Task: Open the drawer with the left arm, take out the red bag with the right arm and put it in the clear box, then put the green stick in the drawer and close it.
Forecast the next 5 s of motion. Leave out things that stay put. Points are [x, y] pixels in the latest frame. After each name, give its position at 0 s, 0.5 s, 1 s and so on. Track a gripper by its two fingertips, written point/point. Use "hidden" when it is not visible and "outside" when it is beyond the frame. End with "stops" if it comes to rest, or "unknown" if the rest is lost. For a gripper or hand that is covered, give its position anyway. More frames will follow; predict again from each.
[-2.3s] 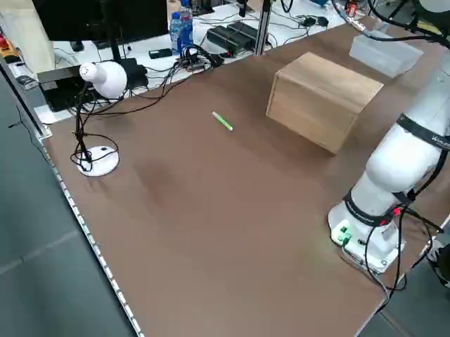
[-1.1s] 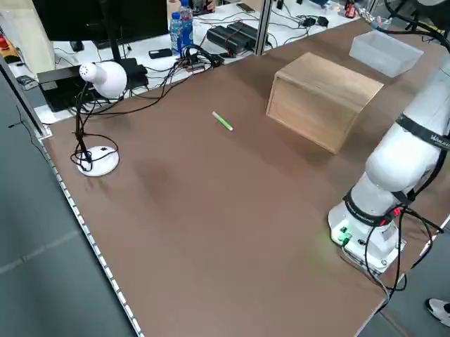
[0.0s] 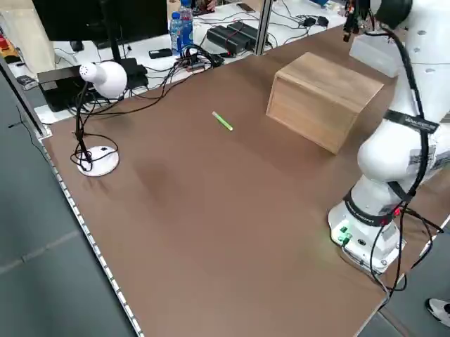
left gripper: [345, 41]/[348, 40] [344, 52]/[348, 51] [344, 62]/[348, 63] [343, 68]/[347, 70] [343, 68]/[347, 69] [347, 65]/[351, 66] [351, 61]/[354, 62] [352, 57]/[356, 59] [351, 53]/[354, 54] [335, 53]/[340, 52] [299, 59]/[309, 55]

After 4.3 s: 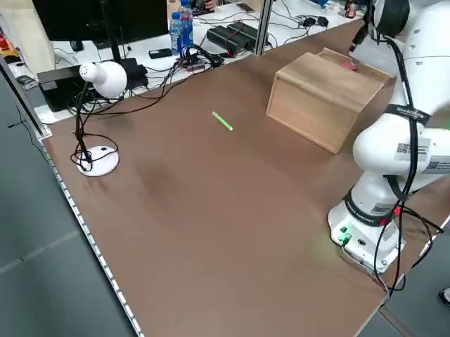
red bag: [348, 67] [348, 67] [348, 67] [348, 67] [348, 67] [348, 67] [348, 67] [348, 67] [348, 67] [349, 63] [353, 57]
green stick: [223, 121] [223, 121] [223, 121] [223, 121] [223, 121] [222, 120] [221, 117] [220, 114] [228, 92] [258, 69] [291, 52]
left gripper: [349, 51]/[352, 51] [313, 57]/[321, 54] [277, 63]/[290, 57] [247, 77]/[263, 69] [226, 103]/[243, 95] [215, 118]/[230, 111] [216, 117]/[227, 112] [218, 117]/[224, 114] [227, 95]/[231, 92] [256, 71]/[260, 68] [288, 53]/[292, 50]
right gripper: outside outside outside [357, 30]/[376, 31] [347, 47]/[368, 52] [342, 59]/[362, 65] [341, 61]/[361, 68] [340, 64]/[359, 70] [346, 67]/[359, 71] [348, 60]/[358, 64] [352, 51]/[360, 54]

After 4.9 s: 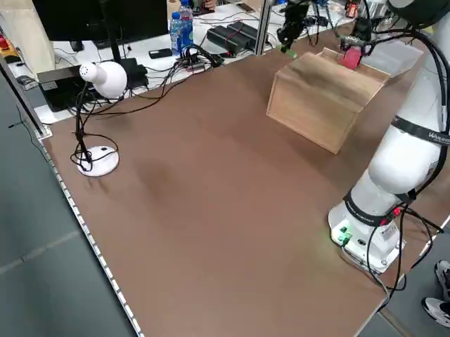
red bag: [351, 58] [363, 51] [374, 44] [383, 40] [381, 51] [378, 61] stops
green stick: [286, 51] [309, 55] [332, 60] [350, 64] hidden hidden hidden hidden hidden hidden hidden
left gripper: [283, 52]/[288, 49] [306, 57]/[311, 54] [330, 62]/[334, 60] [345, 64]/[350, 61] [331, 52]/[340, 47] [317, 39]/[330, 33] [292, 28]/[308, 22] [276, 21]/[295, 16] outside outside outside
right gripper: [349, 52]/[358, 55] [361, 45]/[369, 48] [372, 38]/[380, 41] [380, 34]/[388, 37] [376, 38]/[386, 42] [373, 42]/[383, 48] [371, 47]/[377, 49] [367, 53]/[371, 52] [360, 59]/[364, 59] [352, 65]/[356, 65] outside

